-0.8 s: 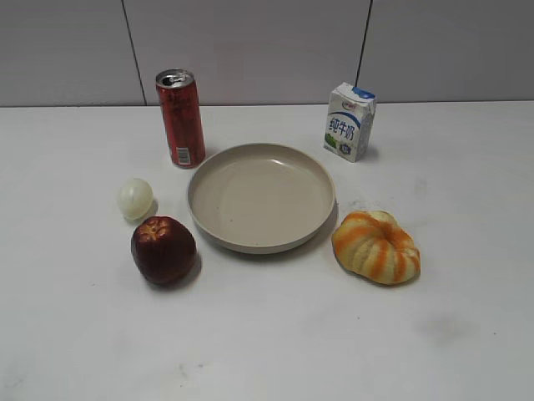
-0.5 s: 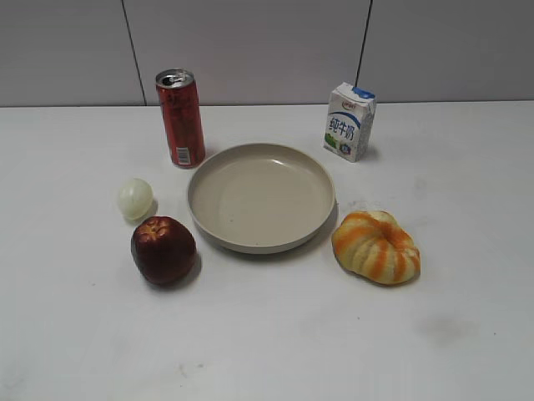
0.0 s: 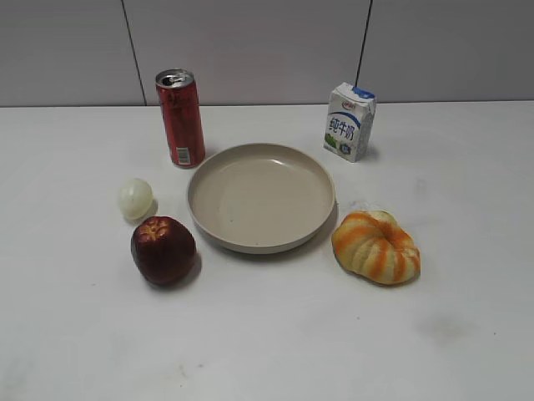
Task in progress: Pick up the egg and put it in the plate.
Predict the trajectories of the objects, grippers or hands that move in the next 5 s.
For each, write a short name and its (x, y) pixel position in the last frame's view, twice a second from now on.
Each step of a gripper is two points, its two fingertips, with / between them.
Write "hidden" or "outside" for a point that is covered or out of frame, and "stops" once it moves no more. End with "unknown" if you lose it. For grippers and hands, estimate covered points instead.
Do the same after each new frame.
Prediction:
white egg: (135, 199) (135, 199) (135, 199) (135, 199) (135, 199) (129, 185) (189, 149) hidden (252, 207) stops
robot's left gripper: outside outside (18, 103)/(71, 110) (101, 176)/(142, 188) (121, 189)/(156, 201) (122, 196)/(150, 205) (168, 132)/(198, 140) (250, 170)/(277, 184) (236, 195)/(272, 217) (198, 101)/(236, 130) (50, 50)/(102, 77)

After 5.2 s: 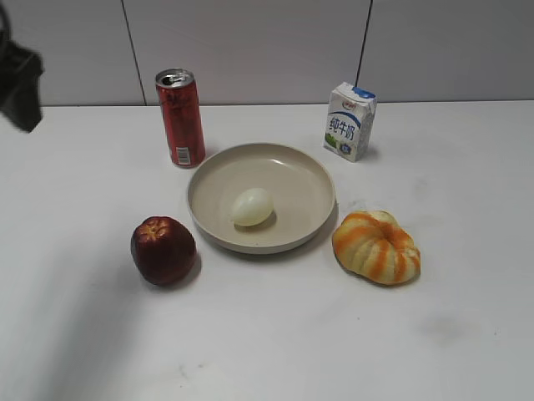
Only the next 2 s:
robot's left gripper: outside/(30, 124) outside outside stops

